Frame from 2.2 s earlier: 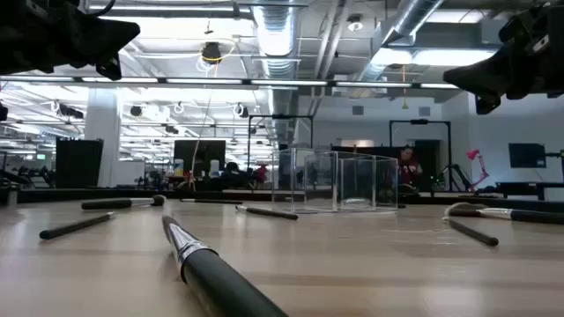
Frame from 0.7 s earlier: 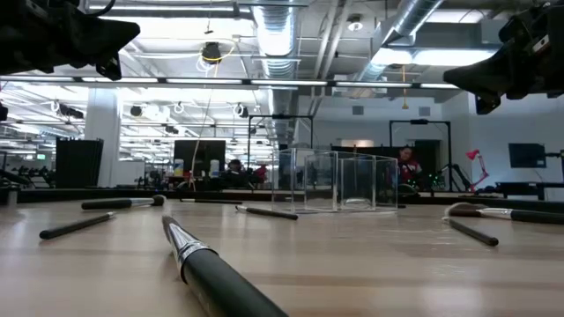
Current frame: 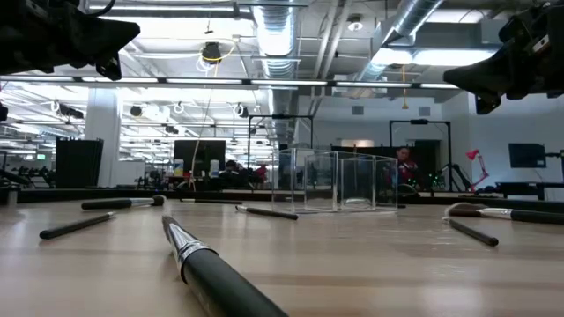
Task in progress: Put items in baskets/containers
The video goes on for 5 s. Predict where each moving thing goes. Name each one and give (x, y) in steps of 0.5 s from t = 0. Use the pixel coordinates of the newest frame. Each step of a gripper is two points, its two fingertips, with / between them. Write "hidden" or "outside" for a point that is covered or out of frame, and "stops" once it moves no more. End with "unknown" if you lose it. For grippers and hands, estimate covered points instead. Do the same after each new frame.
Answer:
robot's left gripper: (138, 30)/(138, 30) (138, 29)/(138, 29) (137, 20)/(137, 20) (147, 37)/(147, 37) (170, 67)/(170, 66) (184, 66)/(185, 63) (184, 60)/(185, 57) stops
robot's right gripper: (443, 79)/(443, 79) (442, 78)/(442, 78) (442, 76)/(442, 76) (439, 75)/(439, 75) (430, 97)/(431, 100) (436, 132)/(438, 134) (471, 179)/(479, 181) (505, 214)/(513, 212) (504, 213)/(511, 211) (513, 216)/(519, 214) (517, 219)/(521, 217)

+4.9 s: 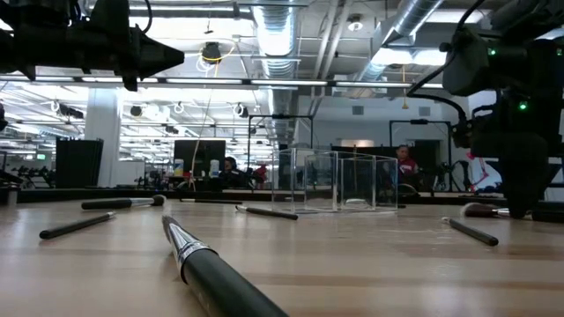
large fluffy makeup brush: (522, 214) (521, 213) (504, 192) (460, 144) (402, 100) (344, 56) (313, 56) (308, 58) (304, 65) (296, 84) (295, 91)
robot's right gripper: (516, 219)/(522, 217) (518, 218)/(520, 217) (497, 203)/(499, 202) (435, 115)/(437, 117) (384, 68)/(385, 70) (334, 45)/(335, 49) (308, 52)/(308, 56) (304, 54)/(304, 58) (300, 59)/(301, 64) (292, 84)/(293, 87) (292, 84)/(293, 87)

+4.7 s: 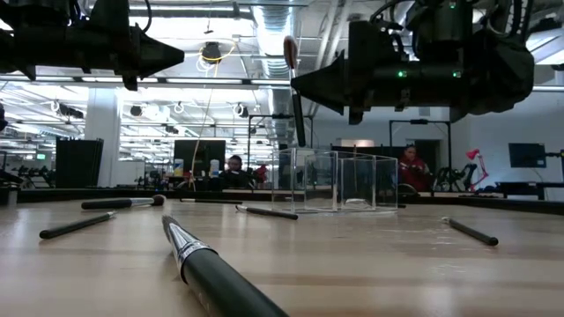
large fluffy makeup brush: (295, 91) (296, 91) (300, 86) (323, 75) (304, 88) (295, 114) (294, 136) (293, 147) (292, 155) (287, 157) (285, 157)
robot's left gripper: (184, 58)/(185, 55) (184, 58)/(185, 55) (184, 58)/(185, 55) (184, 59)/(185, 56) (184, 59)/(185, 55) (184, 59)/(185, 56) (184, 59)/(185, 56) (184, 59)/(185, 56) (184, 60)/(185, 57) (184, 67)/(185, 64) (196, 119)/(200, 118)
robot's right gripper: (292, 84)/(293, 88) (292, 84)/(293, 87) (298, 79)/(299, 83) (318, 69)/(319, 73) (305, 80)/(306, 84) (289, 109)/(291, 112) (290, 133)/(292, 136) (290, 137)/(293, 140) (291, 131)/(294, 135) (306, 76)/(308, 82) (340, 62)/(343, 67)

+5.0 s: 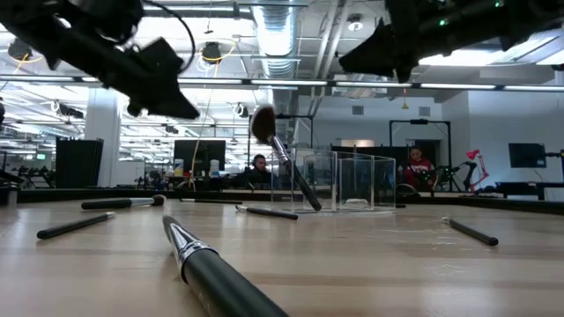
round-headed makeup brush: (123, 203) (123, 203) (123, 203) (123, 203) (123, 203) (115, 203) (167, 151) (220, 100) (273, 60) (299, 38) (304, 29)
robot's left gripper: (196, 119)/(200, 118) (190, 146)/(195, 145) (156, 170)/(161, 170) (150, 174)/(158, 173) (136, 194)/(150, 195) (122, 206)/(131, 207) (140, 198)/(142, 198) (231, 91)/(233, 89) (282, 41)/(283, 38) (305, 35)/(305, 31) (307, 12)/(307, 8)
robot's right gripper: (340, 62)/(343, 67) (357, 54)/(359, 57) (360, 64)/(362, 67) (361, 65)/(364, 68) (364, 63)/(367, 66) (365, 67)/(368, 69) (365, 70)/(368, 72) (346, 51)/(346, 56) (316, 35)/(313, 48) (302, 30)/(299, 46) (301, 30)/(299, 43)

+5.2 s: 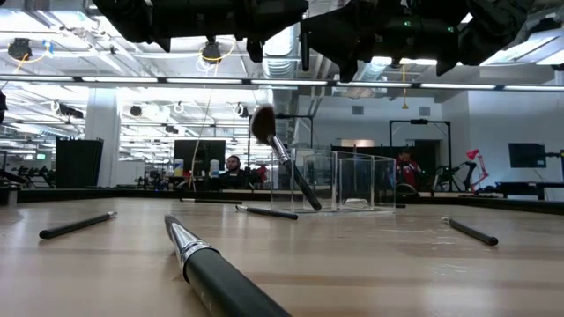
round-headed makeup brush: (304, 26) (305, 28) (306, 29) (305, 33) (308, 77) (330, 108) (328, 144) (325, 151) (325, 151) (328, 166) (329, 172)
robot's left gripper: (307, 9)/(307, 5) (308, 11)/(308, 6) (309, 10)/(309, 6) (309, 14)/(309, 7) (288, 19)/(287, 2) (253, 13)/outside (254, 11)/outside (254, 12)/outside (254, 12)/outside (254, 14)/(254, 0) (254, 18)/(255, 5)
robot's right gripper: (301, 28)/(299, 39) (302, 22)/(300, 34) (301, 23)/(300, 32) (301, 28)/(300, 31) (303, 75)/(304, 76) (324, 107)/(325, 108) (320, 143)/(321, 144) (317, 149)/(318, 150) (317, 148)/(318, 149) (316, 148)/(319, 151) (321, 109)/(323, 114)

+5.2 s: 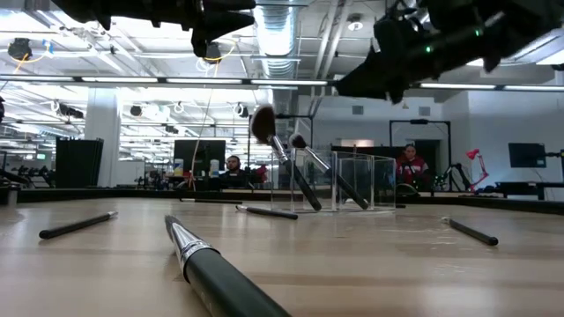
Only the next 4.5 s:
thin black makeup brush: (375, 204) (375, 204) (375, 204) (375, 204) (375, 204) (376, 204) (380, 194) (369, 164) (346, 124) (322, 94)
robot's right gripper: (336, 89)/(339, 93) (357, 129)/(361, 130) (365, 180)/(368, 179) (359, 198)/(361, 197) (356, 205)/(358, 203) (359, 207)/(361, 206) (371, 205)/(371, 204) (366, 154)/(366, 154) (331, 64)/(331, 65) (308, 80)/(308, 80)

